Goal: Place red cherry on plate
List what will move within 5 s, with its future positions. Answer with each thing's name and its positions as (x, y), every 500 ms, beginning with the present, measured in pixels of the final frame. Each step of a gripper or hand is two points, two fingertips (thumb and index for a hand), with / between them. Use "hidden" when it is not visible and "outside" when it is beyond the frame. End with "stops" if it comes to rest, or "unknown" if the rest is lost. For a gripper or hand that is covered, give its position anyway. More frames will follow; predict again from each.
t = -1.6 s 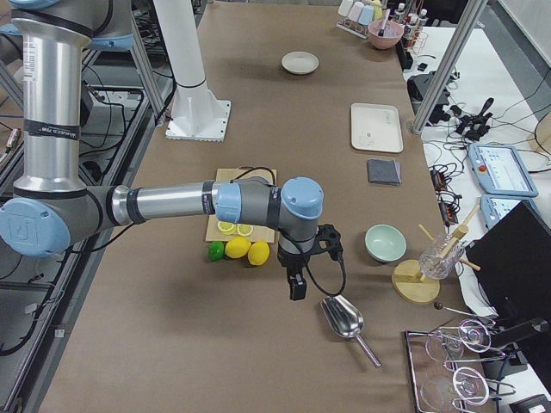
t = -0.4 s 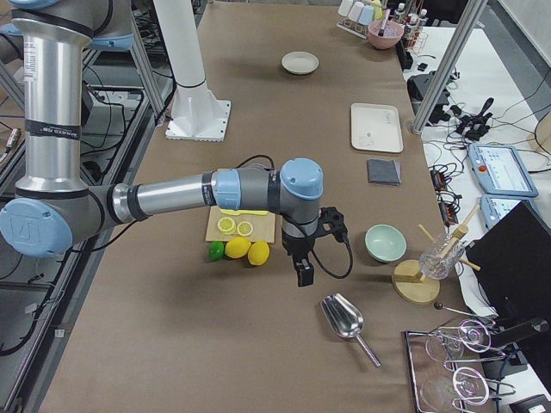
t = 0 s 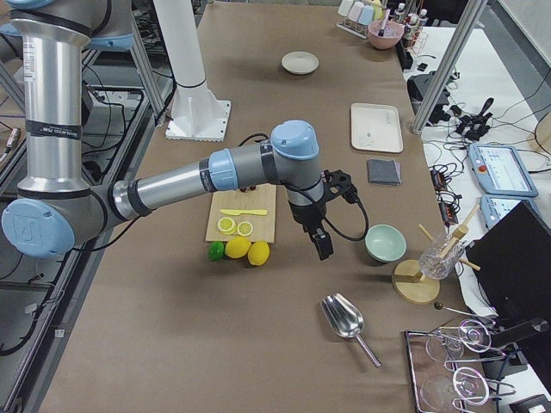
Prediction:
round cream plate: (300, 63) (300, 63) (300, 63) (300, 63) (300, 63) (300, 63) (300, 63) (302, 63) (304, 71) (304, 87) (303, 102)
right gripper: (325, 260)/(327, 256) (321, 249)/(322, 245) (317, 238)/(317, 235) (314, 231)/(313, 228) (313, 229)/(312, 226) (312, 228)/(312, 225) (312, 228)/(312, 224) (312, 227)/(312, 224) (312, 227)/(312, 224) (311, 224)/(311, 221) (310, 220)/(310, 218)
left gripper: outside outside outside outside outside (302, 55)/(302, 52) (302, 57)/(302, 55) (303, 56)/(303, 54) (303, 64)/(303, 62) (303, 78)/(303, 76) (304, 90)/(304, 88)

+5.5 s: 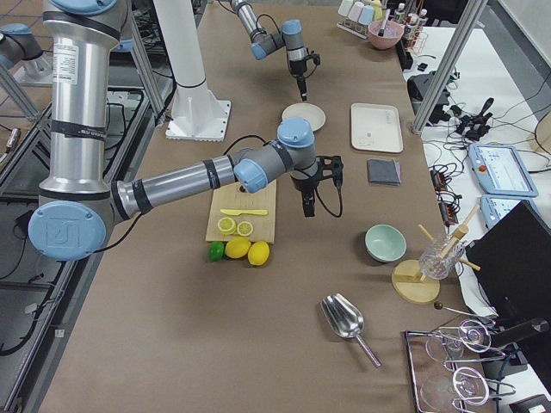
pair of dark red cherries: (248, 188) (248, 188) (248, 188) (248, 189) (247, 190) (247, 189) (248, 187) (261, 170) (274, 152) (288, 135) (302, 118)
right gripper: (309, 217)/(309, 214) (291, 208)/(291, 205) (272, 199)/(273, 196) (255, 191)/(256, 188) (250, 192)/(251, 189) (248, 191)/(249, 188) (250, 189)/(250, 186) (262, 171)/(263, 169) (276, 153)/(276, 151) (289, 135)/(290, 133) (304, 118)/(305, 117)
left gripper: (304, 102)/(304, 99) (308, 69)/(308, 66) (311, 36)/(311, 34) (314, 8)/(314, 5) outside outside outside outside outside (314, 11)/(314, 8) (314, 11)/(314, 9)

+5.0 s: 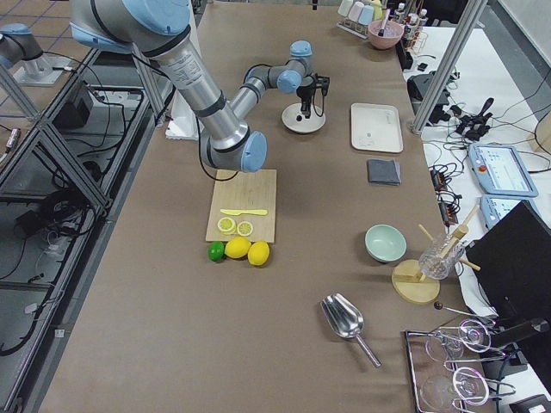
right gripper: (306, 117)/(307, 115) (312, 118)/(312, 116) (318, 121)/(318, 119) (329, 142)/(332, 138) (349, 187)/(356, 181) (343, 240)/(351, 234) (326, 297)/(333, 292) (318, 331)/(324, 326) (323, 327)/(328, 323) stops

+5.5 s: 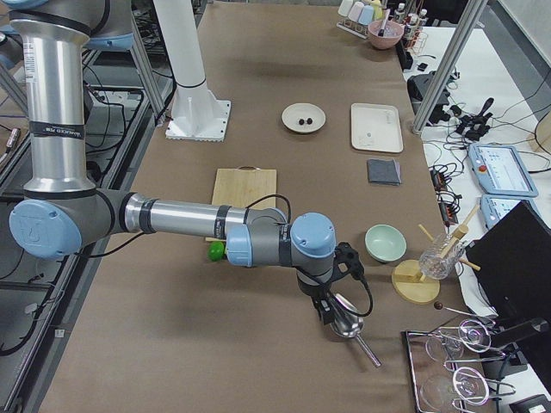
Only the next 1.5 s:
hand on the right: outside outside (501, 159)/(487, 158) (515, 185)/(499, 186)

